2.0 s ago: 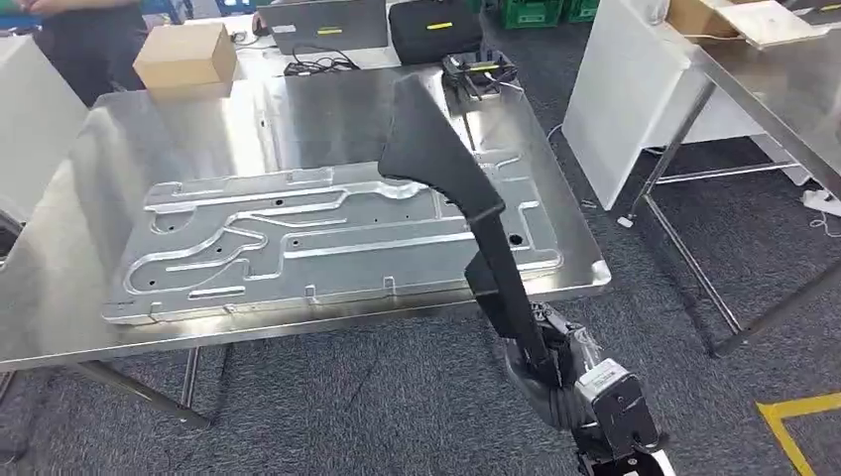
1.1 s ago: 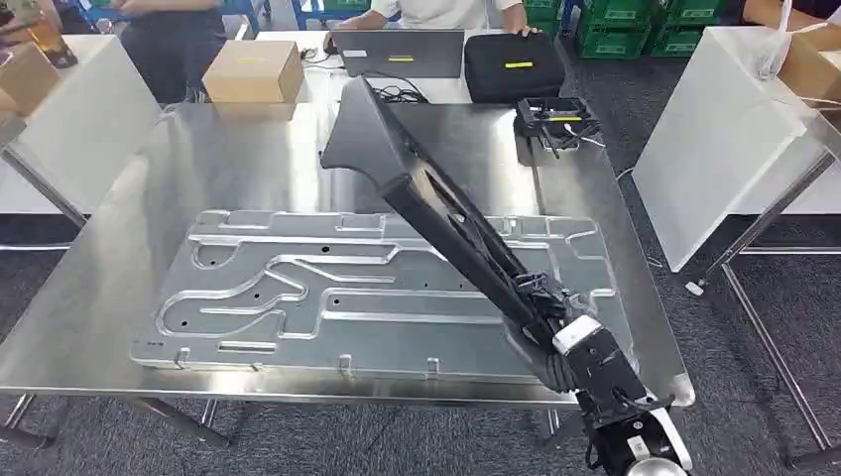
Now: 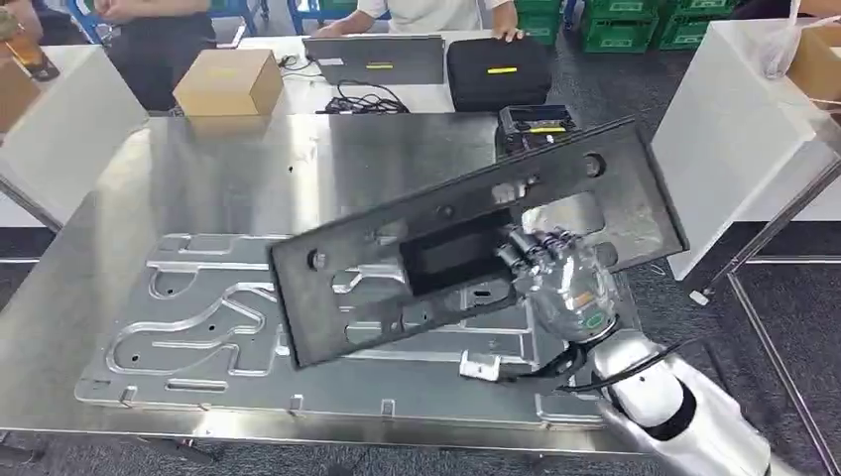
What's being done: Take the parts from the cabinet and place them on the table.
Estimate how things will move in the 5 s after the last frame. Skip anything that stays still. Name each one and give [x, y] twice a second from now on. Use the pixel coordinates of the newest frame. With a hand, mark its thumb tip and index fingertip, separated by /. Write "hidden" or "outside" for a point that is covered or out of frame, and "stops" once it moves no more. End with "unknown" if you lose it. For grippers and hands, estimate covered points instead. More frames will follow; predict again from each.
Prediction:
black plastic license plate holder: [476, 246] [366, 341] [390, 329] [473, 300] [530, 280] [543, 274] [550, 276] [566, 279] [583, 274] [608, 252] [677, 217]
right robot hand: [523, 266]/[501, 247] [418, 355]/[396, 338] [442, 342]/[419, 318] [508, 325]/[486, 302] [553, 309]/[535, 285] [565, 305]/[548, 278] [572, 307]/[558, 280] [586, 307]/[578, 281] [599, 302]/[594, 275] [619, 283]/[618, 254] [685, 259]/[683, 229]

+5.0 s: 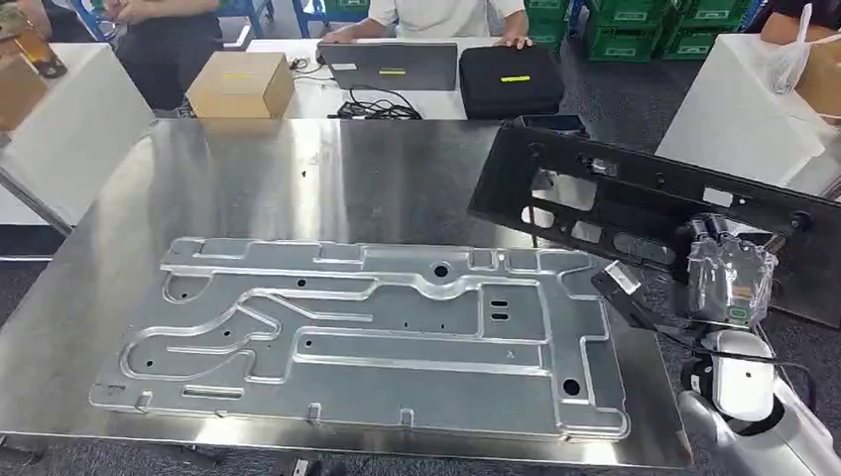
black plastic license plate holder: [677, 217] [657, 209] [573, 228] [542, 231] [527, 236] [512, 241] [502, 244] [499, 242] [497, 242] [515, 250] [520, 247]
right robot hand: [685, 259]/[683, 229] [681, 263]/[680, 232] [609, 274]/[608, 242] [585, 280]/[582, 250] [572, 281]/[567, 252] [559, 282]/[553, 253] [551, 282]/[543, 253] [548, 280]/[540, 251] [545, 280]/[536, 251] [560, 285]/[551, 255] [564, 284]/[555, 255]

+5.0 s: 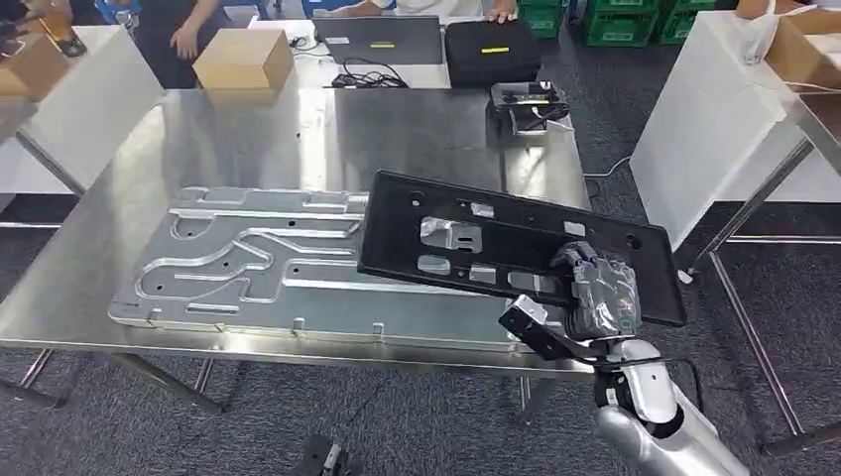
black plastic license plate holder: [520, 247] [548, 247] [547, 251] [545, 254] [544, 258] [551, 262] [551, 260] [540, 267] stops
right robot hand: [564, 284]/[555, 255] [585, 283]/[578, 254] [583, 285]/[576, 256] [582, 287]/[575, 258] [581, 289]/[573, 260] [586, 295]/[578, 266] [586, 295]/[578, 266] [577, 300]/[568, 272] stops

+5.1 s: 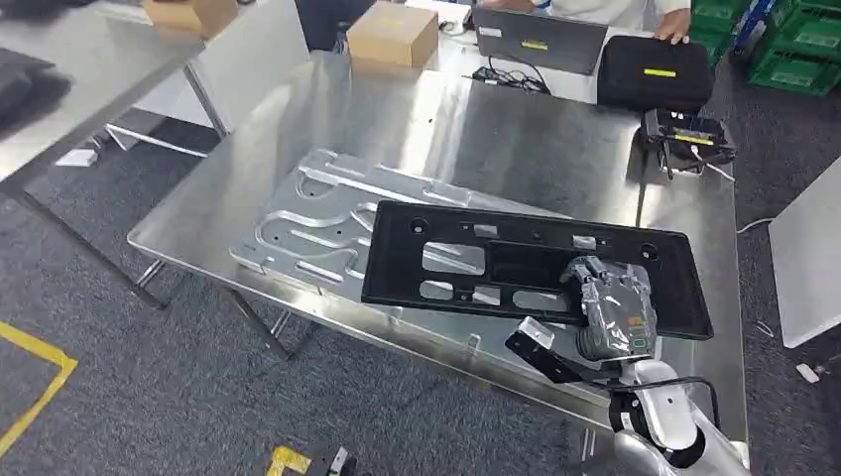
black plastic license plate holder: [534, 268] [543, 264] [549, 267] [556, 277] [573, 296] [530, 310] [538, 318] [542, 318] [541, 316] [566, 327] [590, 339]
right robot hand: [570, 300]/[562, 272] [577, 297]/[569, 270] [580, 296]/[573, 265] [576, 294]/[578, 245] [574, 295]/[595, 234] [558, 308]/[575, 265] [558, 319]/[572, 280] [586, 299]/[610, 253] [620, 271]/[657, 217] [626, 263]/[653, 205] [632, 255]/[650, 193]

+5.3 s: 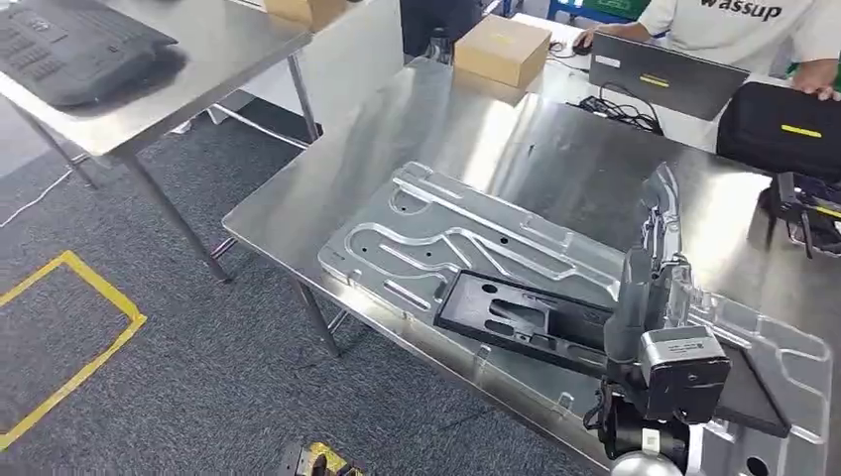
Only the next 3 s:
black plastic license plate holder: [605, 346] [647, 381] [687, 414] [723, 440] [742, 454] hidden hidden
right robot hand: [636, 250]/[648, 185] [596, 246]/[607, 180] [561, 249]/[571, 182] [538, 255]/[546, 189] [522, 262]/[525, 194] [506, 270]/[501, 195] [490, 277]/[477, 197]

